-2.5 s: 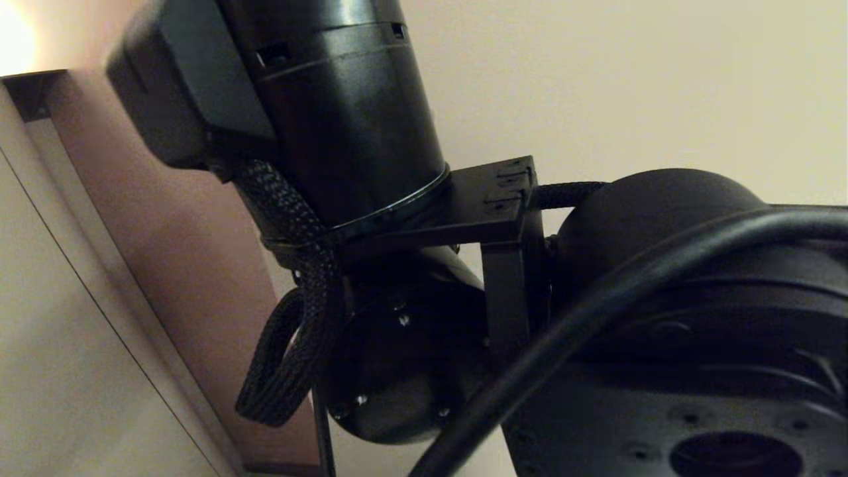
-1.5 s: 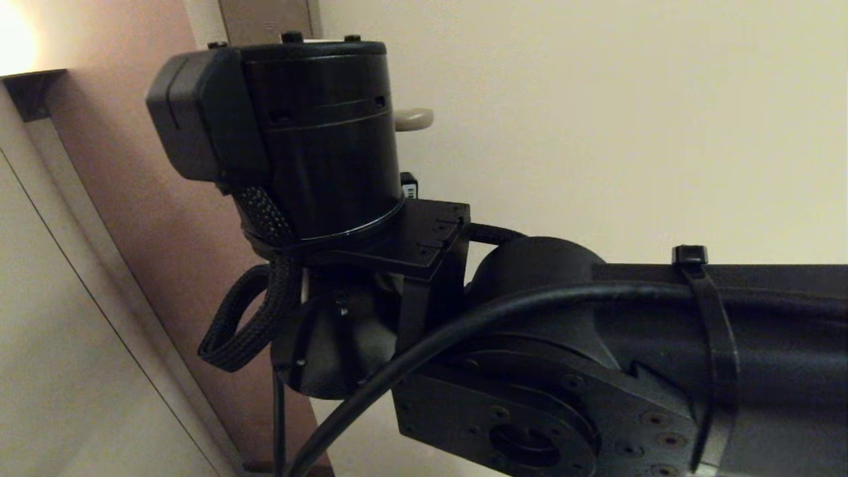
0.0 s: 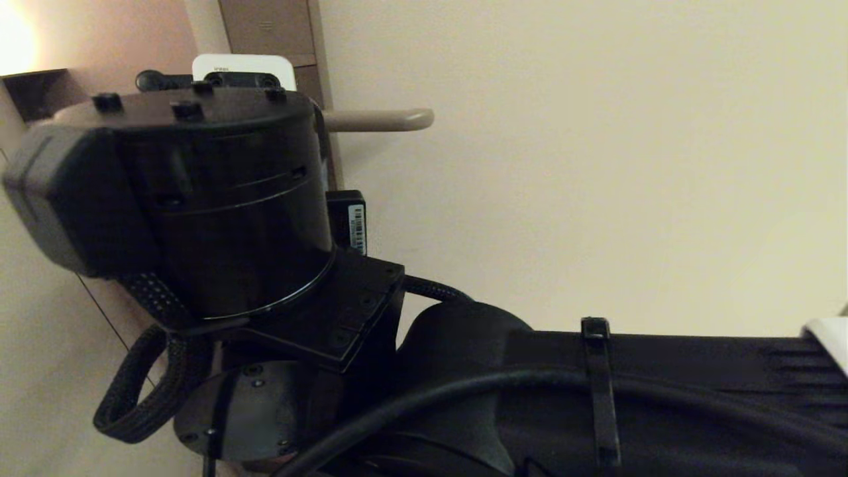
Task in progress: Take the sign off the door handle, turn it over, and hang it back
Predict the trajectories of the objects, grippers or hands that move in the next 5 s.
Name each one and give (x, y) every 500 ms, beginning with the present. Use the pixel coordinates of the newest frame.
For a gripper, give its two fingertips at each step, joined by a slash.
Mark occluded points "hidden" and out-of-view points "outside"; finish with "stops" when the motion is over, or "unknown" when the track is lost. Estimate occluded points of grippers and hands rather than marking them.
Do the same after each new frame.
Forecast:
robot's right gripper: (290, 185)/(292, 185) (282, 192)/(285, 192) (285, 198)/(287, 198) (282, 182)/(285, 182) (275, 185)/(278, 184) (313, 182)/(315, 181) (368, 198)/(369, 197) (468, 196)/(470, 195) (609, 211)/(610, 210) (747, 230)/(749, 230) (809, 284)/(810, 284)

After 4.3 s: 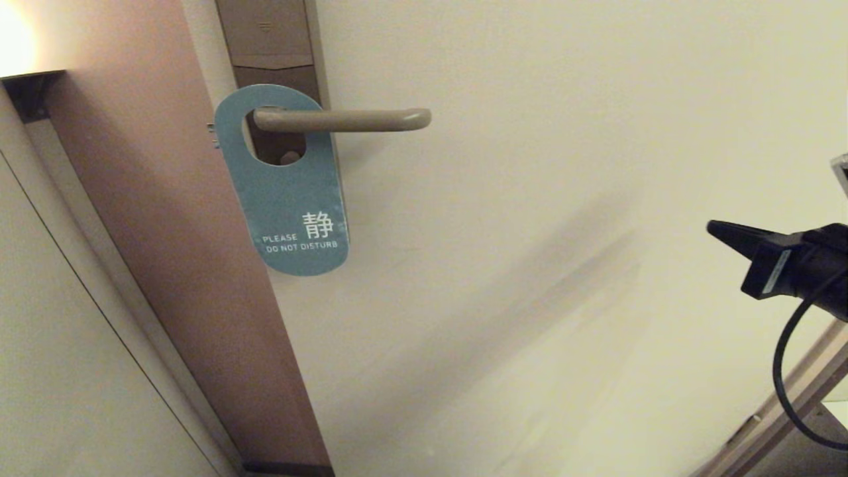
robot's right gripper: (712, 219)/(713, 219) (788, 264)/(790, 264) (815, 329)/(840, 327) (805, 413)/outside (815, 476)/outside outside/(647, 341) outside outside outside stops

